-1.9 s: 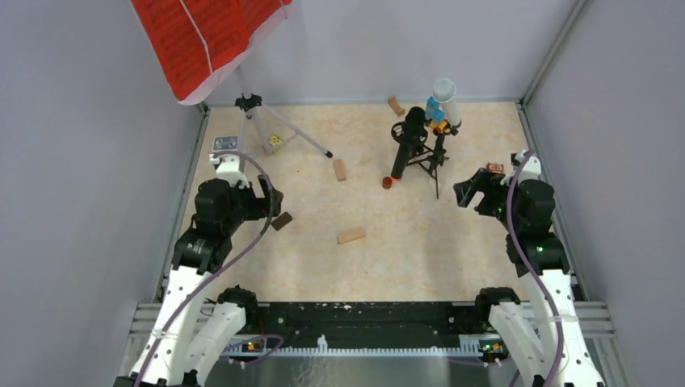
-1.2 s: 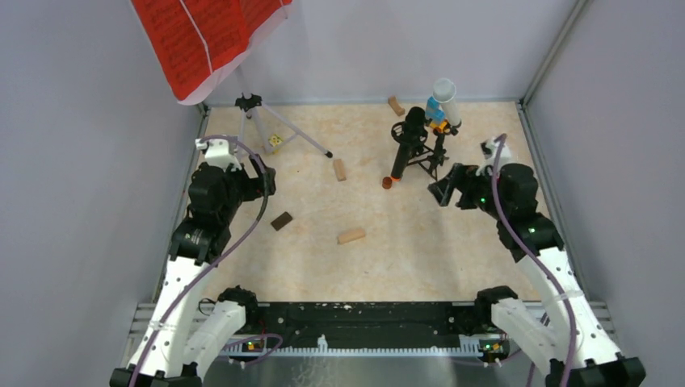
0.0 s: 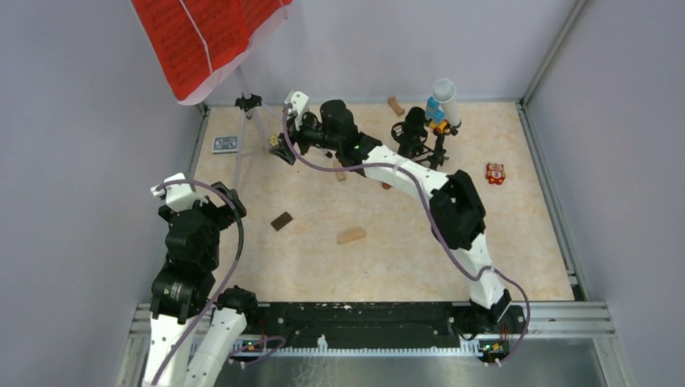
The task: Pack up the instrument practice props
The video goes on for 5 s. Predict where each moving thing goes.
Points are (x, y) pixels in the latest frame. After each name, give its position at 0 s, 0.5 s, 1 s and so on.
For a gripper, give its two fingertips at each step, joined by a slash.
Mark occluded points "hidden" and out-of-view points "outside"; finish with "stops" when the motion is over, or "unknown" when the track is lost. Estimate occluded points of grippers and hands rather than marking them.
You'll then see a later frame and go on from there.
perforated music stand on tripod: (231, 71) (231, 71) (231, 71) (231, 71) (231, 71) (231, 71) (231, 71) (231, 71) (230, 71) (241, 74) (286, 79)
red sheet of music: (261, 14) (261, 14) (261, 14) (261, 14) (261, 14) (261, 14) (261, 14) (261, 14) (261, 14) (280, 18) (343, 26)
red sheet of music: (193, 40) (193, 40) (193, 40) (193, 40) (193, 40) (193, 40) (193, 40) (192, 40) (190, 40) (198, 43) (246, 50)
small light wooden block: (339, 169) (339, 169) (339, 169) (339, 169) (339, 169) (339, 169) (339, 169) (339, 169) (340, 169) (345, 179) (358, 198)
robot's left gripper: (200, 205)/(233, 190) (200, 205)/(234, 190) (203, 204)/(237, 191) (206, 203)/(239, 190) (208, 202)/(242, 190) (209, 202)/(243, 190) (209, 202)/(243, 191) (209, 202)/(243, 190) (209, 202)/(243, 190) (210, 202)/(243, 190) (217, 199)/(251, 190)
robot's right gripper: (270, 151)/(283, 127) (270, 136)/(282, 117) (273, 144)/(285, 126) (284, 149)/(297, 130) (278, 133)/(291, 112) (293, 140)/(295, 135) (287, 132)/(293, 114) (278, 134)/(288, 112) (280, 127)/(280, 126) (294, 133)/(295, 131) (336, 150)/(337, 149)

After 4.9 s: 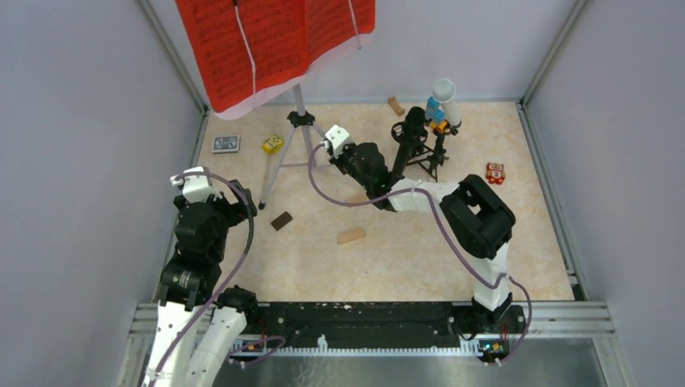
perforated music stand on tripod: (283, 78) (310, 84) (320, 86) stops
red sheet of music: (339, 25) (374, 35) (390, 45) stops
red sheet of music: (244, 49) (264, 52) (260, 56) stops
robot's left gripper: (214, 200)/(248, 190) (241, 192)/(271, 184) (247, 195)/(276, 187) (237, 185)/(269, 179) (246, 171)/(277, 186) (281, 104)/(305, 142) (325, 73)/(353, 117) (314, 13)/(354, 66) (328, 8)/(368, 54) (345, 23)/(375, 58) (363, 41)/(378, 60)
robot's right gripper: (333, 148)/(334, 147) (351, 166)/(353, 165) (352, 185)/(354, 184) (352, 200)/(373, 191) (370, 235)/(396, 223) (393, 239)/(421, 230) (406, 238)/(433, 228) (403, 242)/(430, 231) (403, 245)/(428, 234) (402, 234)/(427, 221) (407, 161)/(433, 146)

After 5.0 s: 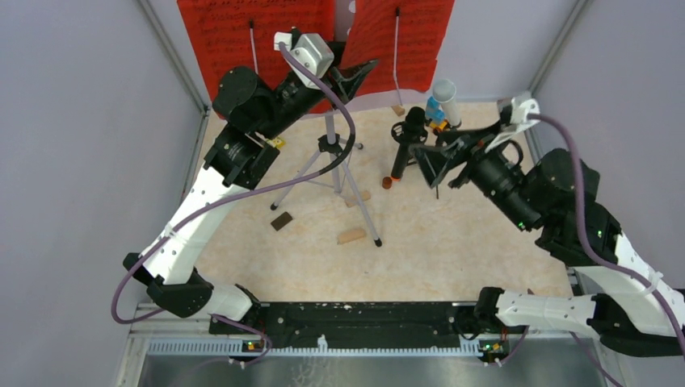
red sheet of music: (395, 47) (396, 48) (396, 48) (395, 50) (394, 50) (386, 49) (344, 55) (325, 85) (358, 162) (395, 214) (456, 249)
robot's left gripper: (364, 42)/(377, 58) (368, 47)/(369, 49) (365, 47)/(365, 47) (366, 49)/(366, 49) (366, 50)/(366, 50) (355, 43)/(355, 43) (317, 48)/(317, 48) (269, 117)/(269, 117) (317, 167)/(317, 167) (375, 184)/(375, 184) (464, 219)/(464, 219)
robot's right gripper: (410, 145)/(437, 132) (383, 75)/(410, 68) (388, 69)/(411, 62) (386, 64)/(395, 61) (385, 51)/(387, 50) (389, 54)/(389, 54) (390, 52)/(390, 52) (392, 58)/(397, 56) (439, 97)/(447, 93) (528, 142)/(537, 141) (547, 151)/(558, 151)

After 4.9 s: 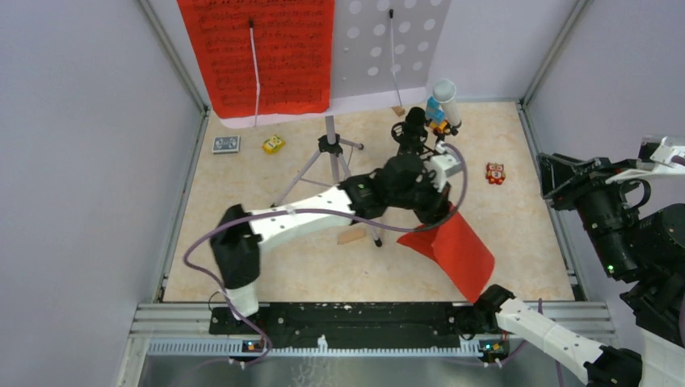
red sheet of music: (454, 249) (470, 252) (476, 249) stops
robot's left gripper: (454, 218)/(454, 218) (459, 228)/(460, 228) (450, 209)/(465, 220) (405, 201)/(428, 222) (339, 194)/(368, 213) (317, 131)/(355, 153) (315, 89)/(358, 114) (271, 73)/(318, 91) (225, 90)/(272, 103) (254, 102)/(297, 116) (234, 102)/(279, 113)
robot's right gripper: (541, 151)/(552, 152) (558, 150)/(570, 151) (535, 152)/(547, 153) (502, 167)/(514, 167) (471, 185)/(482, 183) (456, 183)/(469, 181) (415, 176)/(425, 169) (387, 128)/(395, 122) (356, 87)/(363, 79) (335, 75)/(340, 65) (311, 85)/(318, 70)

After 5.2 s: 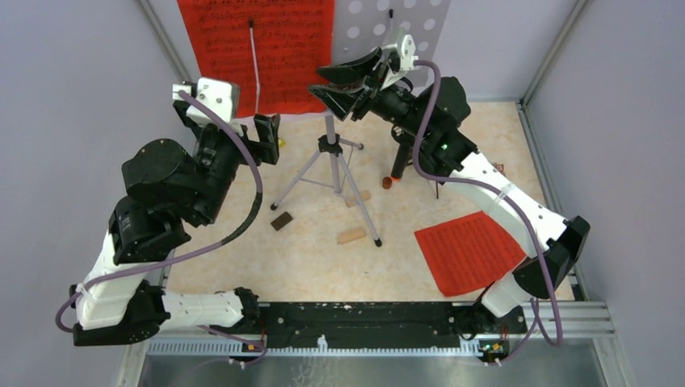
robot's left gripper: (231, 105)/(277, 115) (230, 108)/(276, 118) (231, 109)/(277, 119) (232, 109)/(277, 119) (224, 114)/(273, 121) (218, 111)/(268, 116) (219, 109)/(269, 114) (220, 94)/(272, 94) (231, 75)/(285, 74) (210, 73)/(265, 67) (219, 65)/(258, 61)
robot's right gripper: (307, 86)/(314, 71) (305, 91)/(307, 82) (321, 74)/(338, 48) (312, 66)/(328, 41) (302, 76)/(308, 63) (304, 80)/(313, 66) (293, 89)/(299, 78) (291, 63)/(292, 63) (294, 63)/(294, 63) stops

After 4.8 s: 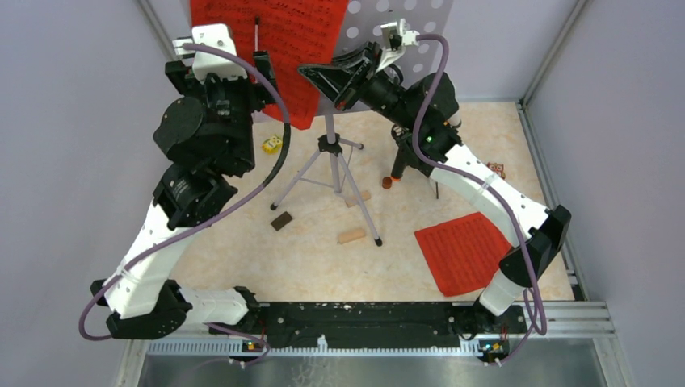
red sheet of music: (265, 61) (264, 64) (288, 62) (325, 74) (370, 96) (415, 173) (456, 211) (466, 224) (463, 230) stops
robot's left gripper: (207, 65)/(258, 58) (230, 63)/(241, 62) (250, 64)/(260, 64) (249, 68)/(259, 70) (254, 72)/(263, 74) (253, 76)/(263, 78) (240, 73)/(281, 83) (224, 73)/(275, 85) (214, 84)/(265, 96) (188, 135)/(232, 145) (258, 181)/(292, 193)
robot's right gripper: (298, 66)/(298, 66) (298, 66)/(298, 66) (326, 61)/(326, 61) (358, 76)/(358, 76) (409, 96)/(409, 96) (446, 179)/(447, 179) (457, 225)/(457, 225) (466, 229)/(477, 244) (495, 220)/(508, 239) (473, 198)/(493, 204) (410, 216)/(428, 205)

